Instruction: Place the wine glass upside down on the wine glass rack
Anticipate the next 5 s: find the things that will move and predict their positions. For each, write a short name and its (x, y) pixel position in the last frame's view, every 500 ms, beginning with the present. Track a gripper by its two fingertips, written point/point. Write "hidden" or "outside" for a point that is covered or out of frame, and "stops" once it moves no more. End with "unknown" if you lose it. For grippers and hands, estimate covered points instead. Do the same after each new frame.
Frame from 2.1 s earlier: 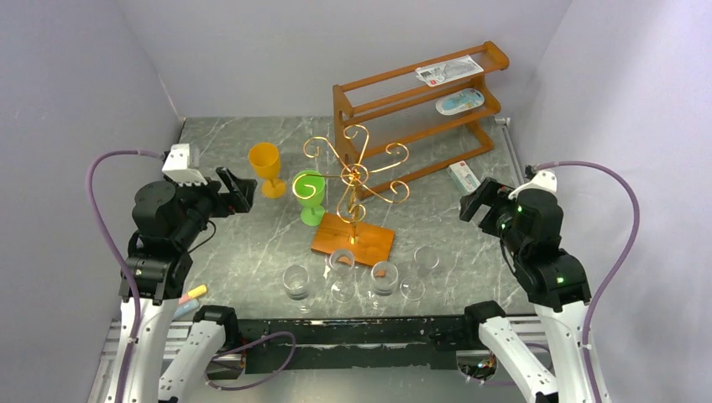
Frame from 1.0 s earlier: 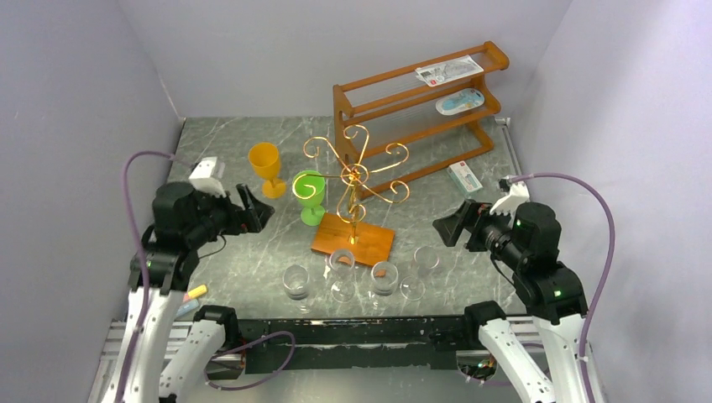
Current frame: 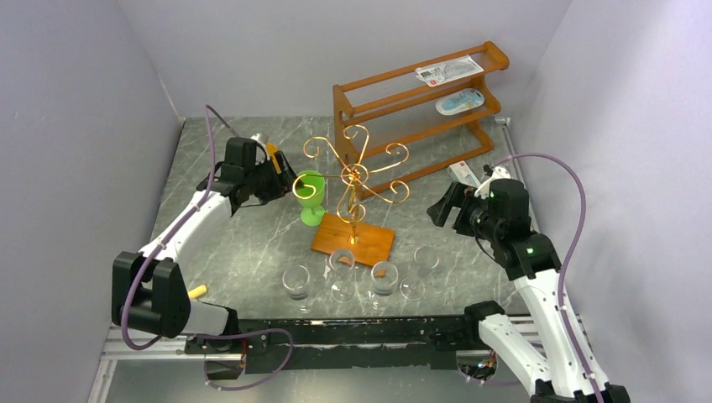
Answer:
green plastic goblet: (310, 196) (304, 192) (295, 186) (270, 155) (259, 93) (304, 69) (358, 86) (381, 95) (380, 102) (381, 106) (403, 98)
robot's left gripper: (285, 193)/(304, 185) (293, 187)/(299, 186) (275, 175)/(276, 175) (252, 154)/(252, 154) (212, 91)/(212, 91) (288, 59)/(289, 59) (350, 86)/(350, 86) (352, 92)/(352, 92) (353, 100)/(353, 100) (351, 107)/(353, 110) (322, 118)/(341, 132)
robot's right gripper: (430, 210)/(457, 216) (431, 201)/(459, 208) (433, 189)/(460, 197) (430, 175)/(456, 184) (426, 131)/(450, 141) (395, 118)/(400, 122) (394, 106)/(391, 112) (409, 84)/(404, 90) (413, 83)/(407, 86) (403, 82)/(403, 82) (435, 65)/(435, 65)

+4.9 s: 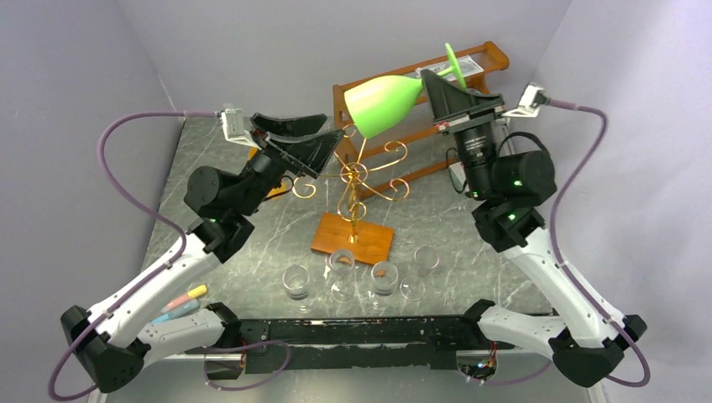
green plastic goblet: (396, 98) (456, 101) (444, 126) (430, 149) (429, 132) (424, 119) (395, 128) (387, 128) (382, 141) (381, 158) (396, 164)
robot's left gripper: (326, 116)/(342, 130) (335, 104)/(356, 122) (414, 118)/(426, 120) (425, 127)/(430, 125) (428, 126)/(429, 126) (416, 110)/(416, 110) (389, 118)/(389, 118) (380, 115)/(380, 115) (376, 133)/(376, 133) (377, 146)/(377, 146) (395, 154)/(395, 154)
robot's right gripper: (425, 71)/(425, 71) (474, 76)/(475, 76) (447, 127)/(448, 127) (429, 129)/(430, 129) (417, 137)/(442, 127) (446, 154)/(480, 147) (466, 162)/(495, 161) (488, 163)/(516, 167) (484, 166)/(513, 169) (484, 170)/(512, 173) (486, 173)/(514, 176)

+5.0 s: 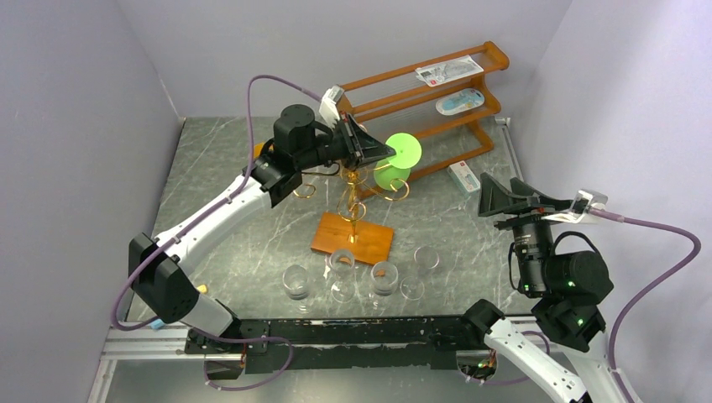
clear champagne flute: (421, 272) (421, 272) (421, 272) (421, 272) (421, 272) (421, 272) (422, 273) (422, 275) (424, 273) (431, 251) (445, 192)
robot's left gripper: (396, 153)/(396, 153) (401, 141)/(401, 141) (386, 137)/(388, 136) (369, 136)/(377, 132) (312, 129)/(336, 128) (261, 153)/(292, 163) (259, 162)/(291, 172) (262, 161)/(294, 169) (262, 160)/(294, 167) (260, 156)/(293, 164) (267, 150)/(298, 155)
robot's right gripper: (486, 173)/(513, 176) (485, 175)/(513, 179) (482, 176)/(510, 180) (462, 181)/(488, 186) (431, 197)/(459, 204) (429, 236)/(457, 240) (431, 251)/(456, 253) (440, 238)/(453, 239) (440, 259)/(450, 259) (448, 246)/(450, 246) (471, 191)/(473, 192)

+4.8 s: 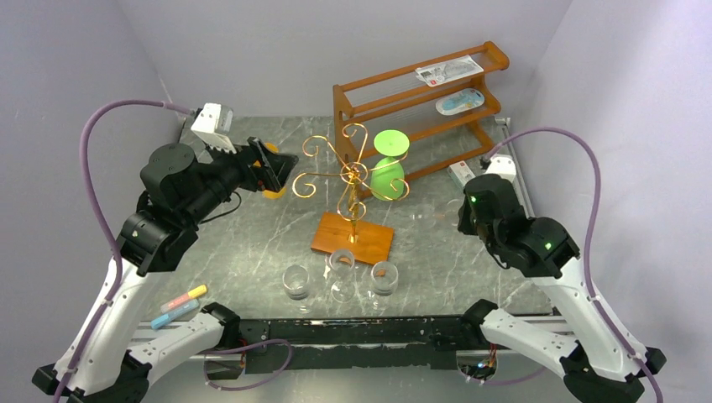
clear champagne flute: (443, 213) (451, 146) (428, 113) (377, 113) (368, 114) (363, 115) (361, 117) (358, 118) (355, 113) (373, 139) (397, 182)
robot's left gripper: (263, 150)/(296, 157) (288, 140)/(314, 143) (313, 117)/(324, 109) (330, 98)/(335, 90) (314, 81)/(312, 77) (309, 76)/(307, 77) (318, 73)/(317, 76) (321, 74)/(321, 74) (318, 59)/(319, 59) (370, 100)/(370, 101) (411, 146)/(410, 148)
robot's right gripper: (463, 211)/(465, 211) (504, 148)/(506, 148) (451, 124)/(452, 123) (408, 123)/(409, 122) (400, 125)/(401, 124) (391, 131)/(392, 130) (390, 133)/(391, 132) (391, 141)/(395, 136) (418, 170)/(436, 154) (432, 170)/(457, 140) (394, 168)/(410, 142)

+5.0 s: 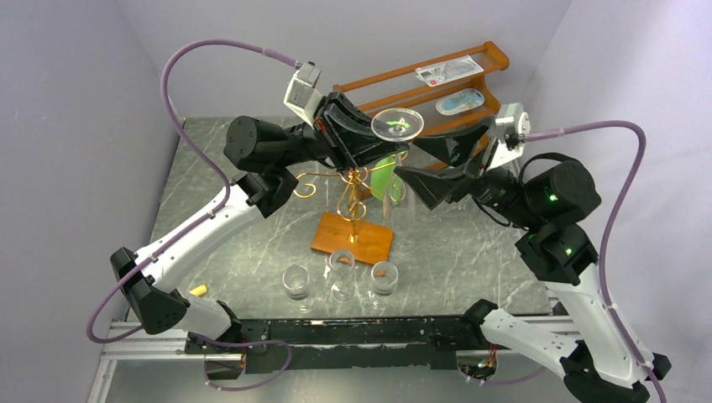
clear champagne flute: (397, 181) (396, 185) (395, 186) (421, 176) (436, 180) (426, 192) (410, 203) (395, 205) (388, 208) (393, 212) (397, 210)
robot's left gripper: (410, 145)/(410, 146) (412, 154)/(411, 156) (413, 154)/(411, 161) (390, 133)/(390, 168) (330, 125)/(353, 152) (295, 136)/(329, 148) (298, 133)/(333, 146) (312, 136)/(345, 153) (318, 140)/(350, 158) stops
robot's right gripper: (395, 168)/(412, 140) (389, 174)/(392, 164) (387, 170)/(388, 169) (414, 160)/(415, 158) (440, 159)/(441, 158) (425, 181)/(427, 181) (411, 184)/(412, 183) (395, 189)/(396, 188) (385, 197)/(386, 196) (389, 200)/(390, 198) (400, 195)/(401, 194)

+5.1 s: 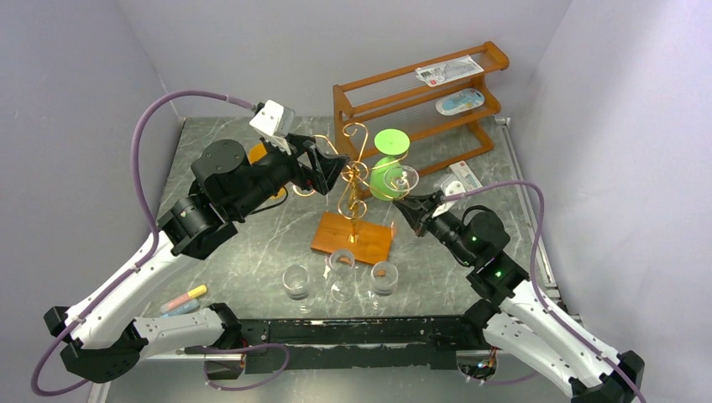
clear wine glass: (383, 283) (383, 283) (383, 283) (383, 283) (383, 282) (384, 280) (388, 271) (419, 242) (450, 195) (452, 148) (435, 138)
robot's left gripper: (316, 140)/(348, 158) (317, 143)/(348, 161) (315, 144)/(346, 163) (311, 150)/(342, 168) (312, 150)/(343, 167) (313, 152)/(345, 169) (314, 153)/(345, 170) (314, 153)/(345, 170) (315, 153)/(346, 169) (323, 141)/(350, 150) (364, 125)/(374, 126)
robot's right gripper: (398, 196)/(399, 195) (392, 202)/(402, 194) (406, 206)/(421, 198) (401, 242)/(418, 238) (395, 264)/(412, 263) (392, 267)/(405, 267) (414, 263)/(415, 263) (443, 246)/(443, 246) (477, 199)/(478, 200) (482, 156)/(482, 156) (449, 147)/(450, 147)

